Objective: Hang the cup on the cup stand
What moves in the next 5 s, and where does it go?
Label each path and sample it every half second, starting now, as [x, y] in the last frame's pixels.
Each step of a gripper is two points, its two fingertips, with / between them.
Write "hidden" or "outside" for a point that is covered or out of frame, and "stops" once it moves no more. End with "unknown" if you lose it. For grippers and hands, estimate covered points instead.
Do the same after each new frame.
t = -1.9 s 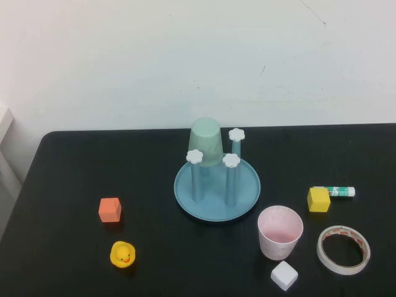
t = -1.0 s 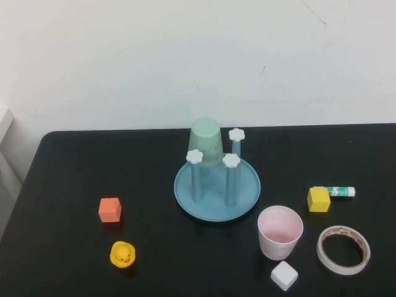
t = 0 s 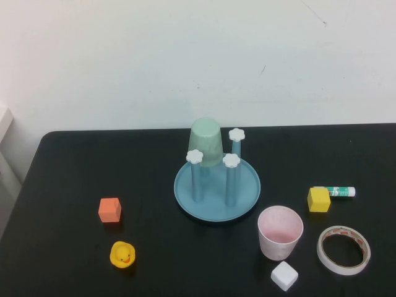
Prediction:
pink cup: [280, 233] [280, 233] [280, 233] [280, 233] [280, 233] [277, 221] [194, 154] [105, 177] [68, 199] [63, 201] [59, 203]
robot's left gripper: outside outside outside outside [38, 257]/[38, 257] [28, 231]/[36, 224] [42, 233]/[24, 186] [57, 237]/[34, 188] [46, 232]/[24, 189] [35, 223]/[17, 194] [31, 224]/[17, 193]
robot's right gripper: outside outside outside [316, 197]/[316, 197] [276, 213]/[287, 198] [280, 218]/[281, 216] [216, 131]/[218, 130] [94, 150]/[95, 148] [66, 183]/[68, 181] [69, 182]/[70, 181] [69, 183]/[70, 181]

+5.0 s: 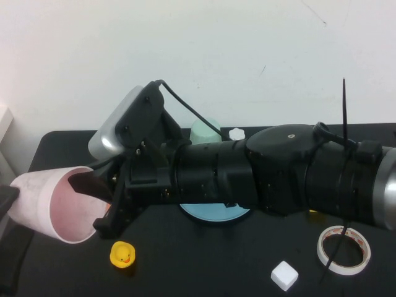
pink cup: [59, 203] [51, 191] [43, 180] [35, 168] [105, 154] [175, 140] [191, 148] [195, 166] [195, 171] stops
robot's left gripper: [31, 224]/[17, 193] [67, 237]/[46, 189] [64, 233]/[54, 193] [13, 124]/[46, 111] [139, 95]/[166, 117] [198, 120]/[211, 146] [209, 134]/[222, 157] [200, 107]/[215, 126] outside [87, 96]/[87, 96] [45, 198]/[45, 198]
robot's right gripper: [69, 183]/[70, 181] [52, 205]/[53, 204] [46, 219]/[53, 205] [126, 233]/[133, 195] [306, 228]/[306, 227] [367, 244]/[368, 244] [379, 253]/[379, 253] outside outside outside outside

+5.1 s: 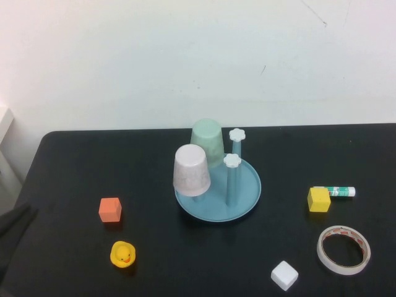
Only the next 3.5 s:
robot's left gripper: [33, 206]/[33, 206] [5, 223]/[5, 223] outside outside outside stops

